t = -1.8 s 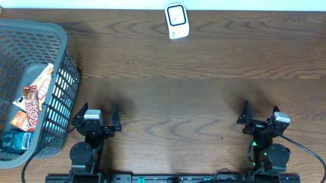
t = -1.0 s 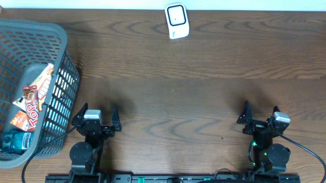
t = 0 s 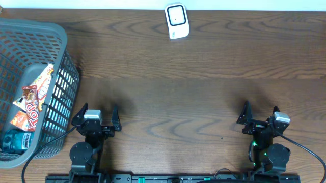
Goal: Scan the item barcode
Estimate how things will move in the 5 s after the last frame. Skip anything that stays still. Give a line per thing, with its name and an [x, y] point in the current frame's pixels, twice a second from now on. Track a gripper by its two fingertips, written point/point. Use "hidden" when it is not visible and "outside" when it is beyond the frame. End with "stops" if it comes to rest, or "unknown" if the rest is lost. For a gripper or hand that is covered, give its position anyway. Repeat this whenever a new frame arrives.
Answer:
robot's left gripper: [87, 103]/[115, 104] [87, 103]/[115, 104] [87, 103]/[115, 104] [87, 103]/[115, 104] [93, 102]/[119, 105] [86, 89]/[115, 96] [79, 60]/[112, 62] [4, 58]/[39, 35] [3, 123]/[2, 92] [30, 118]/[14, 99] [38, 118]/[20, 105]

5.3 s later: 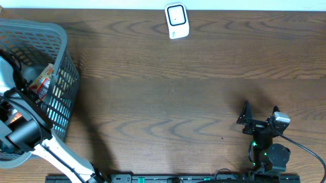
red candy bar: hidden hidden hidden hidden [23, 67] [76, 62] [152, 86] [167, 96] [174, 100] stops
robot's left gripper: [36, 117]/[21, 105] [37, 116]/[25, 104] [41, 113]/[33, 105] [35, 111]/[35, 110] outside [93, 42]/[93, 41] [159, 85]/[160, 85] [167, 98]/[175, 97] [160, 99]/[177, 96] [93, 47]/[117, 34] [14, 118]/[17, 85]

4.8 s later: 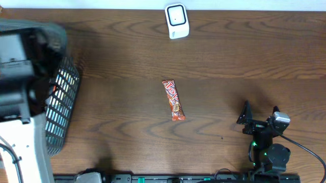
light teal packet: hidden hidden hidden hidden hidden [25, 88] [80, 79] [139, 85] [157, 95] stops
robot's left gripper: [26, 86]/[41, 55] [21, 123]/[21, 94] [41, 136]/[47, 111] [48, 136]/[53, 115] [51, 128]/[51, 126] [10, 101]/[11, 99] [75, 76]/[75, 75] [140, 81]/[141, 81] [145, 96]/[147, 95] [142, 97]/[160, 88] [130, 50]/[133, 49]

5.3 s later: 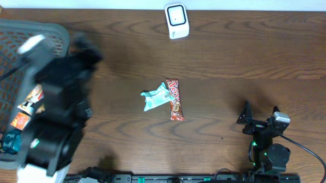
yellow and white snack bag: [43, 93] [43, 93] [43, 93] [44, 90] [43, 85] [33, 77] [45, 62] [101, 54] [176, 67] [200, 90] [200, 96]
robot's left gripper: [47, 58]/[73, 34] outside [35, 114]/[21, 92] [50, 118]/[39, 99] [43, 100]/[43, 98] [14, 90]/[13, 89] outside [88, 53]/[89, 52] [175, 55]/[177, 54] [187, 80]/[199, 80] [175, 64]/[201, 64]

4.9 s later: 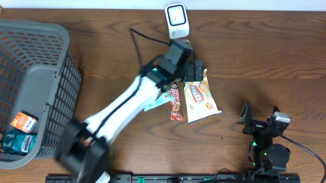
small orange pack: [24, 122] [24, 122] hidden [24, 122] hidden hidden hidden [18, 91] [53, 52] [126, 52] hidden
robot's left gripper: [178, 67]/[203, 68] [145, 52]/[174, 53] [44, 51]/[74, 34] [2, 116]/[8, 85] [19, 122]/[28, 102] [26, 124]/[32, 114] [28, 121]/[28, 120] [21, 103]/[21, 102] [55, 36]/[56, 35] [141, 82]/[142, 82] [145, 91]/[146, 91]

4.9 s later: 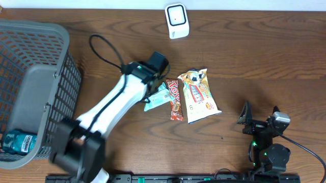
red candy bar: [175, 100] [181, 99] [189, 101] stops
light teal packet: [157, 97] [168, 99] [177, 104] stops
yellow and white snack bag: [200, 96] [201, 96] [209, 97] stops
teal mouthwash bottle: [20, 142] [20, 142] [20, 142] [20, 142] [20, 142] [20, 142] hidden hidden hidden hidden [16, 110]
robot's left gripper: [139, 93]/[140, 92] [156, 91]/[157, 90] [161, 93]/[173, 93] [108, 46]/[139, 40] [10, 114]/[25, 83] [21, 149]/[24, 121] [32, 154]/[37, 129] [33, 158]/[38, 133] [34, 153]/[36, 138] [37, 149]/[39, 132] [20, 119]/[20, 101]

